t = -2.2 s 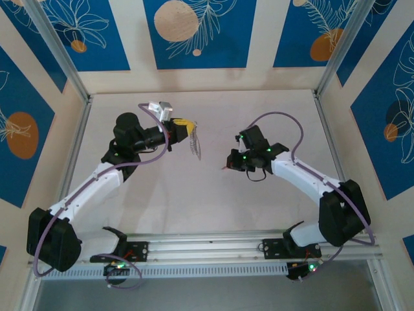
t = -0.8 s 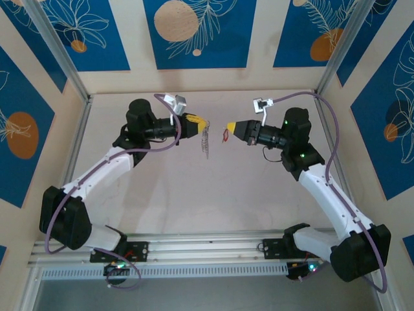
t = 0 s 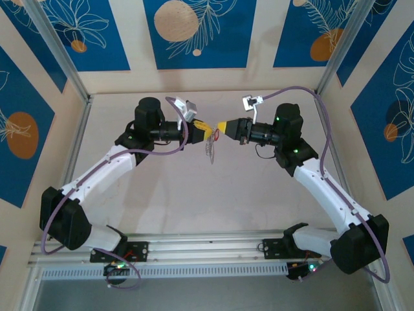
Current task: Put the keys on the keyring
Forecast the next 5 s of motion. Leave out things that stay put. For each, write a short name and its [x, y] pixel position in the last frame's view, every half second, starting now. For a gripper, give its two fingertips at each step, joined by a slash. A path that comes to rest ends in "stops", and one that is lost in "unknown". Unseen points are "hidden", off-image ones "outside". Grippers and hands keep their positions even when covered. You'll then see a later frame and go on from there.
metal key holder with rings: [210, 146] [211, 146] [212, 148] [213, 144] [213, 142] [215, 138] [217, 132] [217, 131] [216, 128] stops
key with red tag: [217, 134] [215, 135] [217, 134] [218, 135] [218, 134] [219, 129] [222, 122] stops
robot's left gripper: [212, 131]/[212, 132] [213, 131]/[213, 131] [213, 132]/[213, 132] [213, 129]/[213, 129] [214, 125]/[214, 126] [214, 122]/[214, 122] [217, 114]/[217, 114] [218, 111]/[218, 111] stops
robot's right gripper: [218, 125]/[218, 125] [216, 127]/[216, 127] [219, 125]/[219, 125] [221, 125]/[221, 125] [219, 128]/[219, 128] [230, 127]/[233, 128] [230, 113]/[233, 114] [226, 106]/[228, 106] [222, 109]/[223, 108] [220, 110]/[220, 110] [222, 111]/[222, 111]

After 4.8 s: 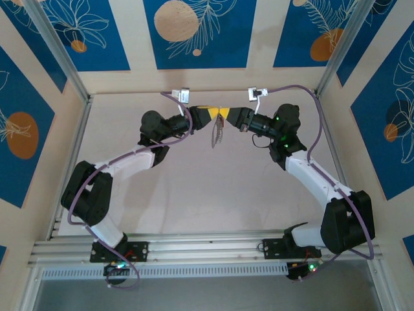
robot's left gripper: [218, 110]/[218, 110] [208, 100]/[210, 104] [202, 91]/[205, 96] [206, 98]/[208, 101] [210, 97]/[210, 98] [212, 101]/[212, 102] [215, 107]/[215, 108] [215, 108]/[215, 108] stops
robot's right gripper: [220, 110]/[220, 110] [225, 108]/[225, 108] [220, 106]/[220, 106] [218, 108]/[218, 108] [217, 108]/[217, 108] [217, 108]/[217, 108] [216, 108]/[216, 108] [216, 108]/[216, 108] [225, 115]/[228, 115] [216, 119]/[222, 118] [215, 120]/[220, 119]

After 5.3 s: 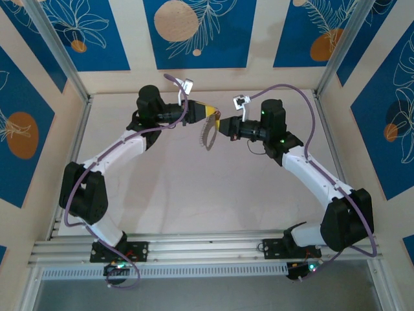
metal key holder with rings: [209, 130] [204, 130] [198, 130] [205, 128] [210, 120] [212, 119] [212, 120] [211, 122] [216, 120] [222, 118] [215, 124]
key with red tag: [217, 119] [214, 122] [210, 124] [214, 123] [217, 116] [219, 116] [219, 116] [217, 115] [222, 113] [226, 111] [222, 114]
robot's left gripper: [215, 110]/[215, 110] [214, 111]/[214, 111] [214, 111]/[214, 111] [214, 109]/[214, 109] [214, 103]/[214, 103] [214, 103]/[214, 103] [215, 104]/[215, 104] [215, 103]/[215, 103] [214, 103]/[214, 103] [210, 101]/[211, 103] [211, 98]/[212, 100]
robot's right gripper: [215, 123]/[215, 123] [211, 128]/[211, 128] [208, 131]/[208, 131] [210, 132]/[211, 131] [231, 127]/[236, 125] [228, 105]/[231, 106] [218, 102]/[220, 103] [216, 103]/[217, 103] [217, 101]/[217, 102] [224, 100]/[224, 100] [220, 101]/[220, 101]

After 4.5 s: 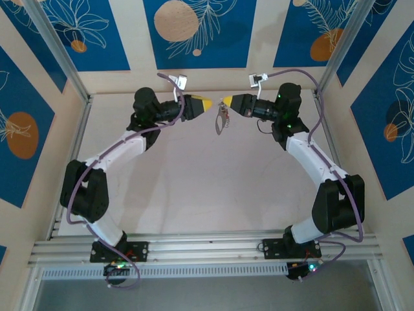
metal key holder with rings: [222, 118] [215, 124] [214, 125] [215, 120] [214, 120] [215, 122] [214, 125] [215, 121] [213, 122] [211, 128] [214, 123]
key with red tag: [226, 111] [222, 114] [222, 117] [221, 117] [220, 117] stops
robot's right gripper: [224, 100]/[224, 100] [220, 102]/[220, 102] [219, 103]/[219, 103] [218, 103]/[218, 104] [217, 104]/[217, 104] [217, 104]/[217, 104] [217, 104]/[217, 104] [216, 104]/[216, 104] [216, 104]/[216, 105] [226, 108]/[228, 108] [221, 120]/[226, 119]

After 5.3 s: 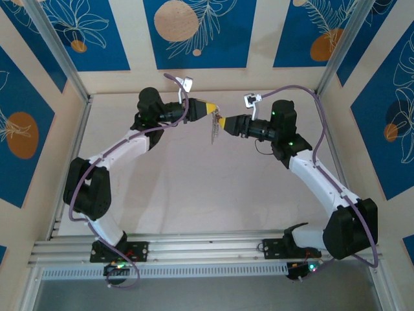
metal key holder with rings: [215, 124] [211, 128] [208, 125] [207, 120] [207, 115] [207, 112] [210, 123] [215, 128] [217, 129] stops
key with red tag: [219, 119] [219, 119] [213, 120] [210, 121] [208, 119] [207, 119] [214, 120] [220, 122] [223, 123] [224, 124] [225, 126]
robot's left gripper: [216, 107]/[216, 107] [216, 106]/[216, 106] [216, 106]/[216, 106] [216, 106]/[216, 106] [215, 106]/[215, 106] [213, 104]/[213, 104] [217, 106]/[217, 106] [220, 109]/[220, 109] [222, 111]/[222, 111] stops
robot's right gripper: [219, 121]/[225, 120] [217, 121]/[217, 121] [213, 124]/[214, 124] [209, 127]/[209, 126] [209, 124]/[209, 124] [203, 123]/[203, 123] [209, 125]/[211, 125] [225, 127]/[230, 125] [231, 112]/[234, 113] [226, 109]/[229, 110] [225, 111]/[226, 112]

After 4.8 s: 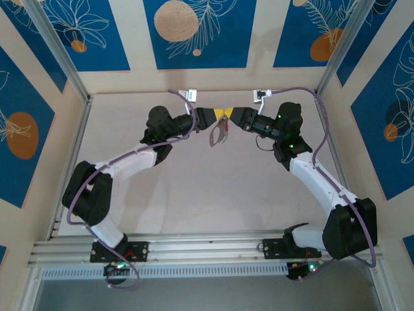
robot's left gripper: [223, 112]/[223, 112] [223, 112]/[223, 112] [216, 106]/[218, 107] [208, 100]/[210, 102] [210, 106]/[211, 108] [212, 108]/[213, 109] [214, 108]/[214, 109] [214, 109]/[214, 110] [215, 112]/[215, 112] [216, 114]/[216, 114] [214, 109]/[214, 109]
robot's right gripper: [225, 111]/[227, 111] [225, 112]/[225, 112] [223, 107]/[223, 107] [222, 106]/[222, 106] [220, 109]/[220, 109] [217, 111]/[217, 111] [216, 111]/[216, 111] [216, 111]/[216, 111] [216, 111]/[216, 111] [227, 113]/[230, 113] [223, 126]/[228, 126]

